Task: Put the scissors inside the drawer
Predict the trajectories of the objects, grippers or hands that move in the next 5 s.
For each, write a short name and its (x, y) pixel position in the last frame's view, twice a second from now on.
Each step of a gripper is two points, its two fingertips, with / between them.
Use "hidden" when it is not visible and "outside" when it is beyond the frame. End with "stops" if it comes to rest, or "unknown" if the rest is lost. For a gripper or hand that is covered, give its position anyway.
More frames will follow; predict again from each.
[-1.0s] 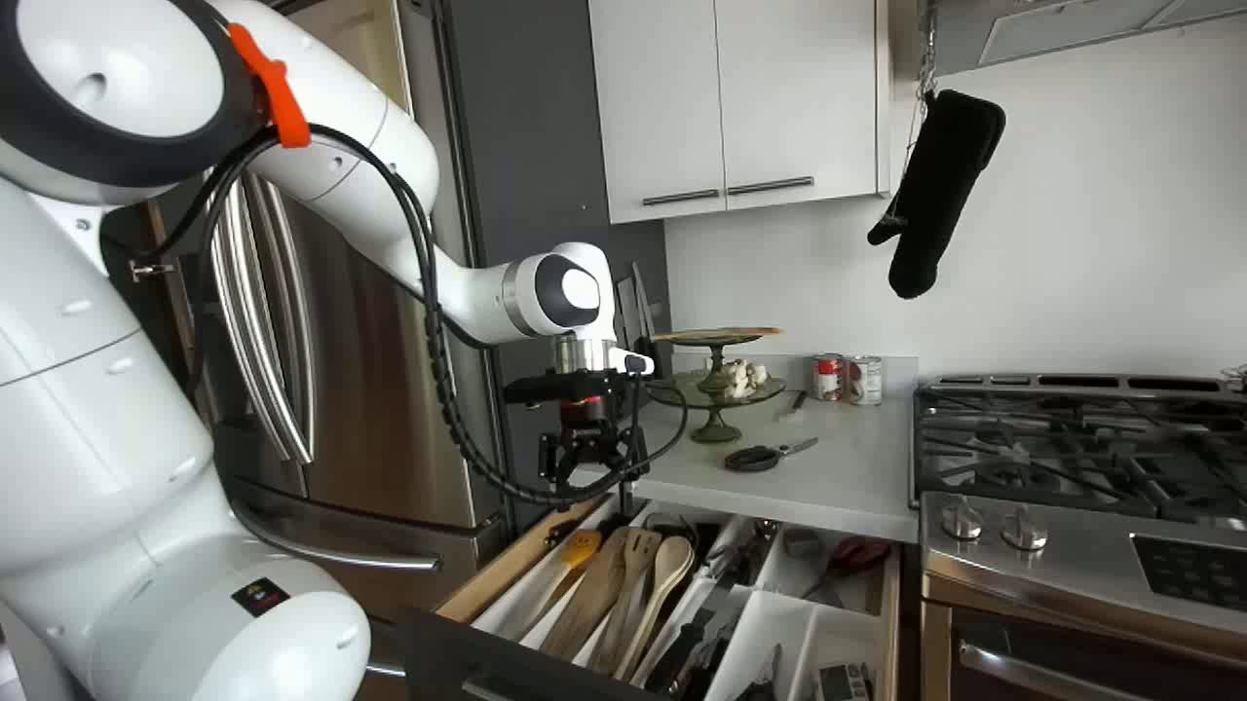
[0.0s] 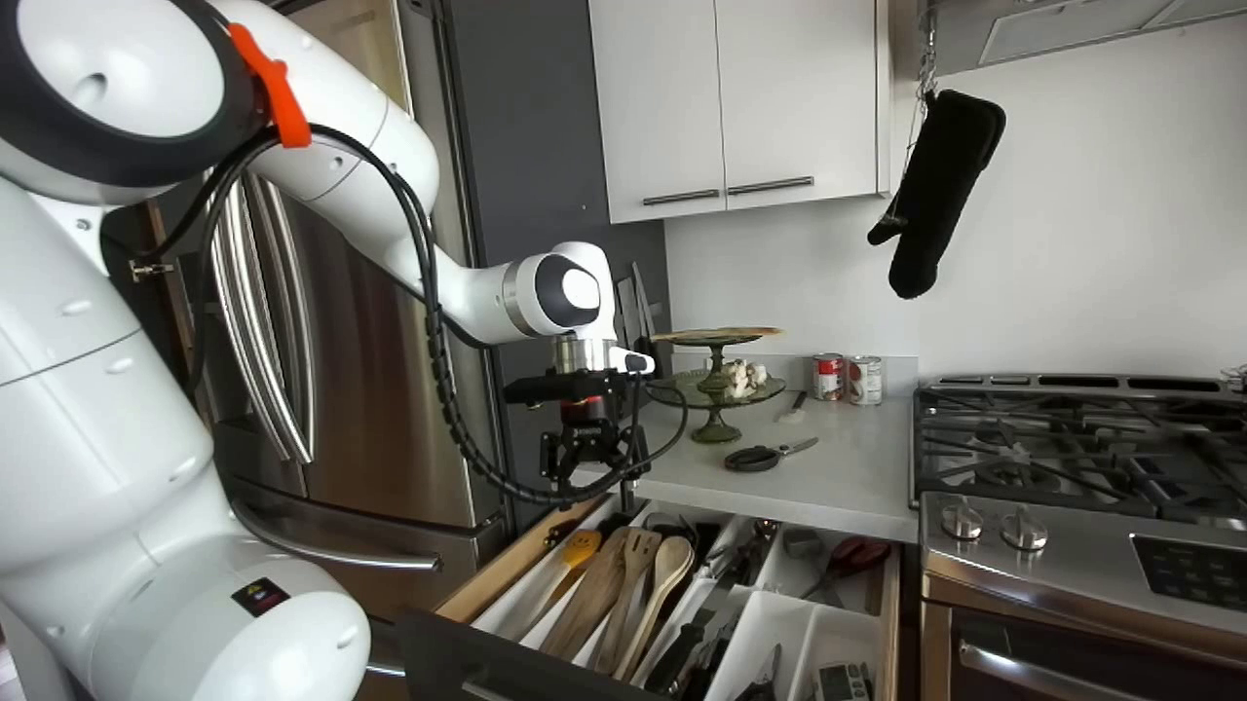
gripper: (630, 510)/(572, 511) (689, 465)/(639, 464) (729, 453)/(686, 446) (754, 459)/(715, 447) (754, 457)/(715, 445) (770, 456)/(732, 443) (773, 463)/(749, 453) (775, 469)/(758, 460) (772, 469)/(769, 467) (791, 476)/(788, 475) (795, 469)/(791, 468)

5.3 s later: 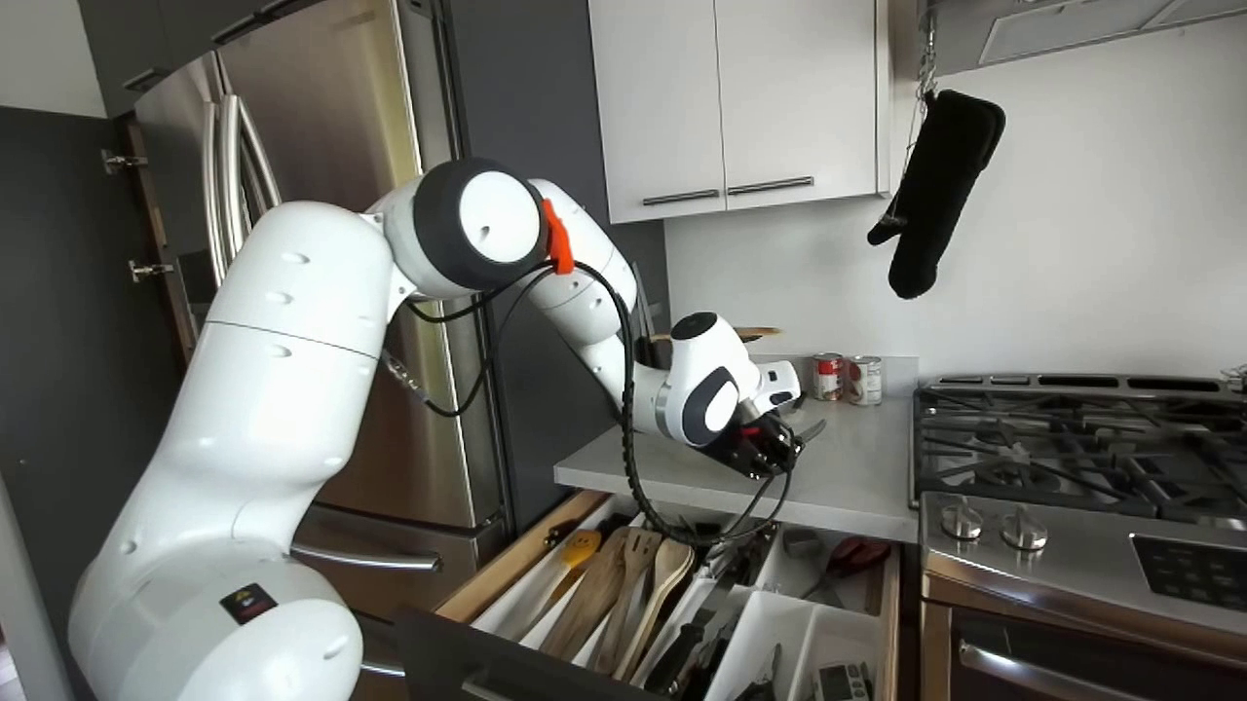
black-handled scissors: (785, 448) (784, 473) (775, 511) (762, 547) (760, 553) (758, 576) (756, 619) (760, 658) hidden (770, 678) (769, 678)
gripper: (791, 469)/(787, 467) (799, 494)/(794, 492) (782, 533)/(777, 532) (760, 579)/(755, 578) (760, 581)/(755, 579) (759, 591)/(754, 590) (769, 638)/(764, 637) (780, 688)/(774, 688) (790, 699)/(774, 699) (812, 636)/(763, 637) (793, 548)/(732, 546)

